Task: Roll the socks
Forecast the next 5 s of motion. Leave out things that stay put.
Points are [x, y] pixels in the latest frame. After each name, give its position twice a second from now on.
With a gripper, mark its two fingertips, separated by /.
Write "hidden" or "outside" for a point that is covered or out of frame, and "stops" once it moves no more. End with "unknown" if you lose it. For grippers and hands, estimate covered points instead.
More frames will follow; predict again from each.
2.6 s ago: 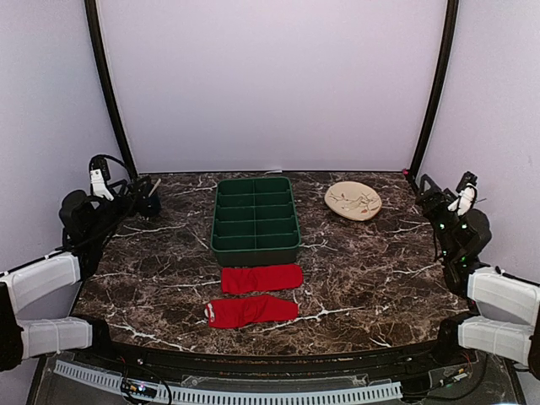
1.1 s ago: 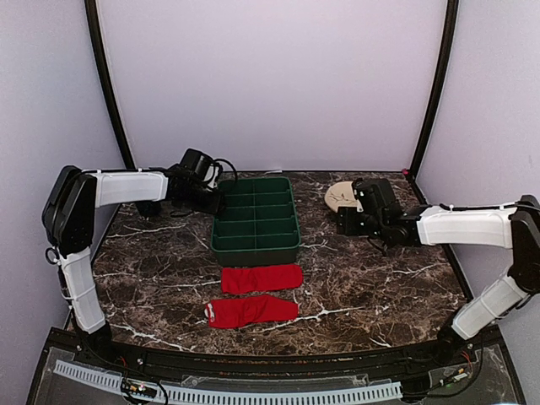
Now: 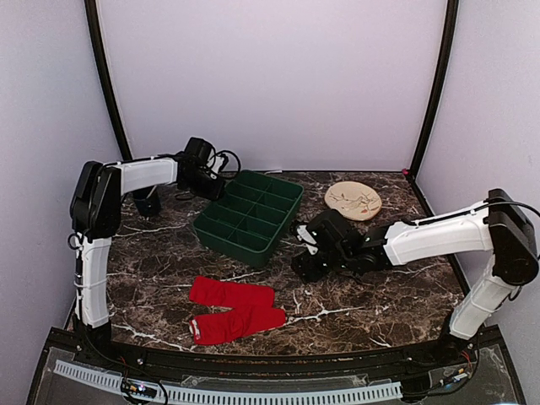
plain red sock: [231, 294] [231, 294] [231, 294] [232, 294] [242, 290] [264, 281] [300, 249] [325, 194] [333, 203] [347, 214] [350, 218]
red sock with white face: [237, 324] [237, 324] [237, 324] [237, 324] [237, 324] [237, 324] [237, 324] [238, 323] [249, 314] [273, 294] [284, 280]
robot's left gripper: [220, 195]/[222, 195] [228, 186]/[235, 189] [222, 175]/[235, 179] [205, 180]/[221, 182] [206, 230]/[223, 234] [222, 265]/[240, 272] [236, 295]/[250, 305] [240, 311]/[251, 324] [247, 305]/[257, 319] [280, 282]/[289, 296] [288, 268]/[299, 281]
robot's right gripper: [293, 266]/[314, 253] [282, 289]/[299, 271] [266, 296]/[281, 279] [258, 301]/[269, 287] [266, 295]/[266, 294] [290, 284]/[290, 284] [334, 237]/[334, 237] [343, 176]/[343, 176] [355, 195]/[356, 195] [377, 215]/[378, 214] [365, 207]/[386, 204]

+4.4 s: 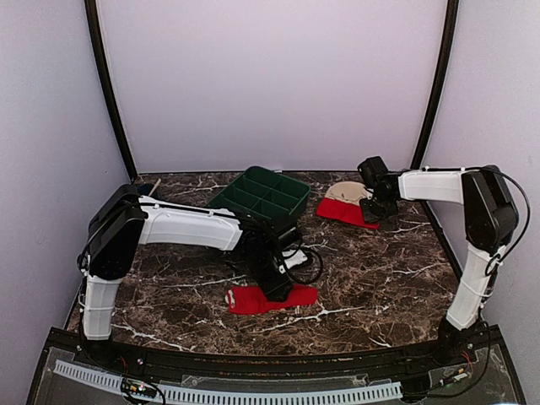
red sock with white face: [270, 298] [284, 280] [284, 280] [284, 280] [284, 280] [284, 280] [286, 276] [294, 260] [290, 254] [261, 292] [238, 292]
robot's left gripper: [274, 286]/[284, 300] [287, 270]/[297, 283] [296, 255]/[310, 267] [254, 269]/[268, 281] [246, 275]/[260, 287] [242, 283]/[256, 295] [243, 285]/[256, 296] [245, 277]/[260, 289] [231, 253]/[251, 263] [208, 239]/[232, 244] [186, 236]/[212, 238]
robot's right gripper: [375, 214]/[375, 214] [367, 212]/[387, 209] [341, 222]/[363, 218] [324, 254]/[342, 252] [314, 269]/[330, 268] [312, 270]/[323, 269] [321, 264]/[321, 264] [323, 238]/[323, 238] [300, 230]/[300, 230] [255, 298]/[255, 298] [225, 285]/[225, 285]

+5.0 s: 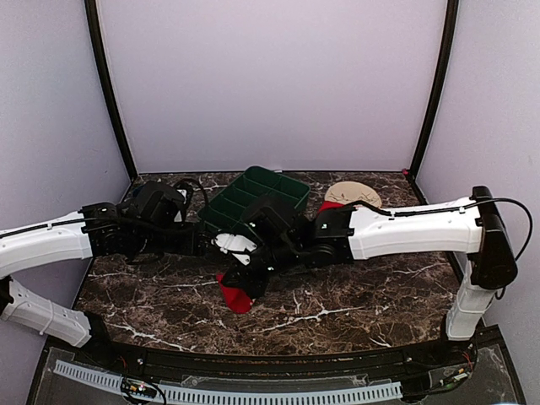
red sock with white face: [236, 292] [233, 270] [288, 258] [263, 281] [247, 295] [247, 295] [247, 295] [247, 295] [249, 295] [262, 296] [280, 297]
robot's left gripper: [186, 236]/[212, 237] [187, 232]/[212, 232] [197, 234]/[222, 237] [184, 233]/[209, 234] [195, 241]/[218, 244] [228, 269]/[246, 276] [227, 288]/[241, 294] [221, 296]/[232, 300] [220, 301]/[230, 306] [232, 295]/[242, 300] [248, 286]/[258, 292]
robot's right gripper: [223, 283]/[223, 283] [235, 248]/[235, 248] [288, 234]/[288, 234] [231, 272]/[236, 267] [246, 252]/[263, 240] [292, 282]/[307, 272] [291, 277]/[301, 271] [280, 274]/[284, 271] [279, 289]/[282, 287] [290, 296]/[293, 294] [313, 305]/[316, 303]

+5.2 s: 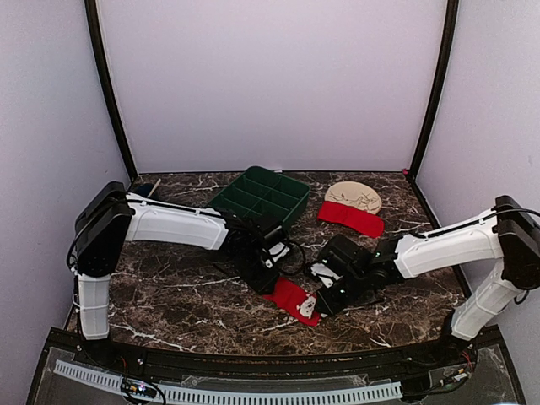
red sock with white face: [289, 298] [299, 298] [306, 294] [308, 292] [308, 292] [309, 292] [310, 292] [306, 291] [300, 289] [293, 287] [289, 286]
robot's left gripper: [263, 286]/[271, 293] [278, 282]/[285, 290] [292, 274]/[298, 284] [293, 265]/[298, 274] [301, 261]/[307, 272] [306, 268]/[312, 279] [305, 275]/[311, 286] [304, 275]/[310, 286] [296, 263]/[305, 276] [284, 250]/[297, 262] [272, 252]/[287, 265]
robot's right gripper: [316, 310]/[319, 308] [321, 318]/[325, 316] [320, 323]/[325, 321] [310, 318]/[314, 316] [300, 306]/[306, 303] [324, 307]/[334, 303] [334, 306]/[342, 302] [326, 313]/[334, 310] [309, 316]/[317, 312] [293, 309]/[307, 304] [315, 306]/[332, 295]

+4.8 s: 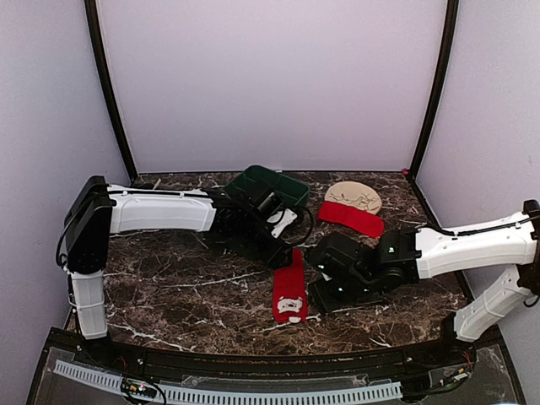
robot's left gripper: [276, 252]/[291, 264] [266, 251]/[282, 265] [264, 260]/[281, 274] [250, 285]/[268, 298] [238, 286]/[256, 298] [238, 284]/[256, 297] [239, 283]/[257, 297] [251, 301]/[265, 316] [255, 314]/[266, 331] [261, 310]/[268, 331] [269, 319]/[272, 344]
robot's right gripper: [309, 300]/[327, 292] [322, 309]/[336, 295] [318, 320]/[331, 304] [302, 325]/[312, 306] [295, 330]/[302, 311] [298, 319]/[302, 306] [301, 321]/[301, 320] [300, 331]/[300, 330] [295, 328]/[295, 328] [295, 328]/[295, 328] [291, 322]/[291, 322]

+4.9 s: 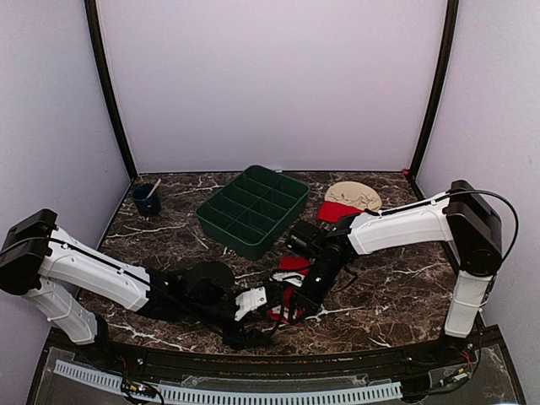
red sock with white face: [290, 289] [290, 289] [290, 290] [291, 290] [291, 291] [291, 292] [292, 293] [290, 296] stops
robot's left gripper: [268, 318]/[272, 343] [274, 310]/[278, 337] [274, 311]/[278, 337] [276, 312]/[280, 332] [278, 313]/[281, 327] [280, 316]/[282, 325] [281, 321]/[281, 325] [281, 326]/[281, 329] [281, 332]/[282, 334] stops
robot's right gripper: [291, 322]/[291, 322] [291, 323]/[291, 323] [292, 324]/[292, 324] [292, 325]/[293, 325] [293, 325]/[293, 325] [293, 325]/[293, 325] [293, 326]/[294, 324] [293, 329]/[297, 326] [292, 325]/[297, 321] [295, 320]/[301, 317] [307, 302]/[313, 299]

